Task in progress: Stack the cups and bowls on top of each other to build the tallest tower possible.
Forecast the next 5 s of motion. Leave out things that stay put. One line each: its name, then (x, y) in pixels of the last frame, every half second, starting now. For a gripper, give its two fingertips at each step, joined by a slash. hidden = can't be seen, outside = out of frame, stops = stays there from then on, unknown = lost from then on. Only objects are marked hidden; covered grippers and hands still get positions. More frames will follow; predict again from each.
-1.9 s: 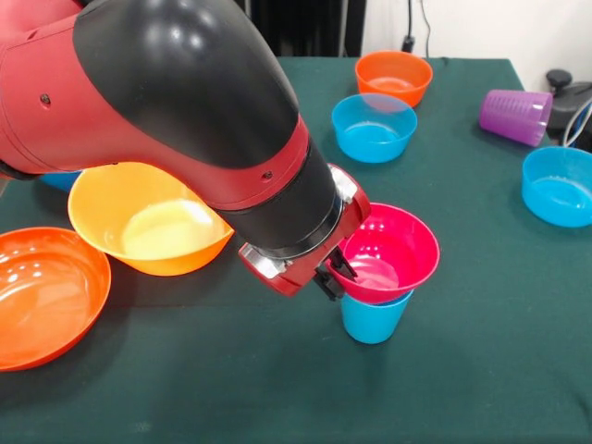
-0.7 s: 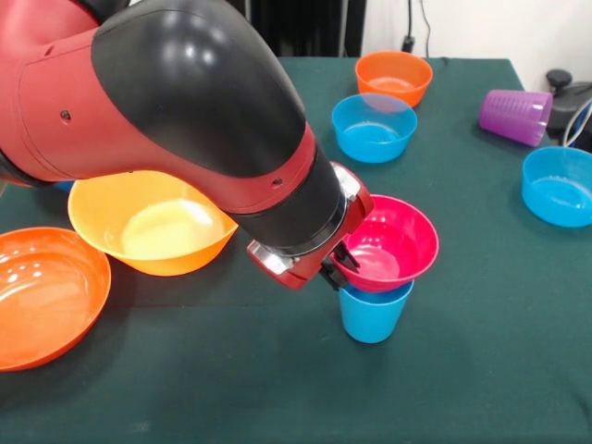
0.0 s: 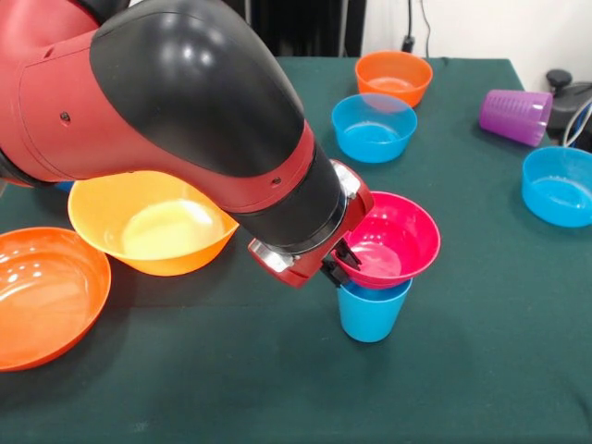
pink bowl: (383, 240) (384, 241) (384, 241) (385, 241) (385, 241) (386, 242) (389, 242) (390, 242) (387, 248) (374, 258) (368, 263)
robot gripper: (344, 284)/(360, 266) (345, 285)/(361, 267) (346, 285)/(361, 268) (346, 285)/(362, 268) (346, 285)/(362, 268) (347, 286)/(363, 269) (350, 288)/(365, 270) (350, 288)/(366, 270) (346, 292)/(362, 275) (332, 302)/(347, 284) (325, 307)/(341, 289)

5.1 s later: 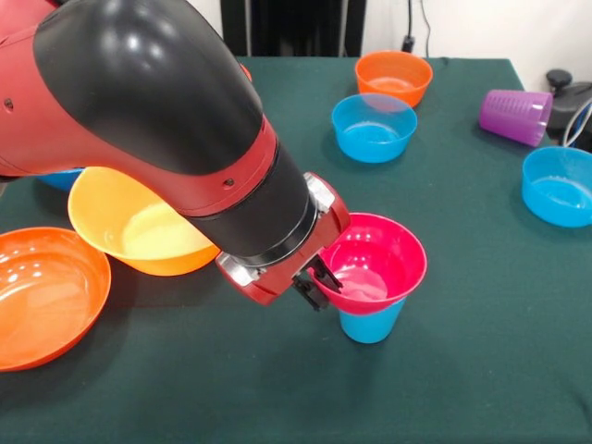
pink bowl: (366, 264) (371, 260) (373, 257) (376, 249) (380, 245) (383, 246) (380, 257) stops
robot gripper: (324, 308)/(340, 290) (328, 305)/(344, 286) (331, 303)/(347, 284) (335, 294)/(351, 276) (340, 290)/(356, 272) (342, 291)/(360, 271) (330, 302)/(365, 265) (321, 310)/(364, 265) (321, 309)/(364, 264) (319, 299)/(365, 252) (321, 271)/(370, 220)

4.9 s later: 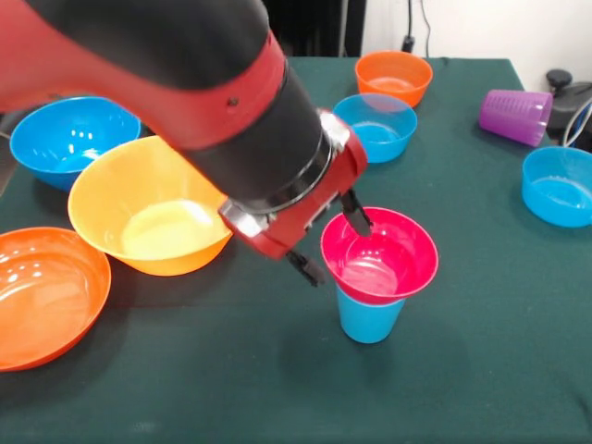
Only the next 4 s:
robot gripper: (320, 282)/(368, 232) (327, 228)/(378, 172) (353, 156)/(422, 97) (449, 86)/(525, 31) (541, 25)/(590, 0) outside (419, 7)/(483, 2) (306, 36)/(366, 19) (296, 60)/(352, 47)

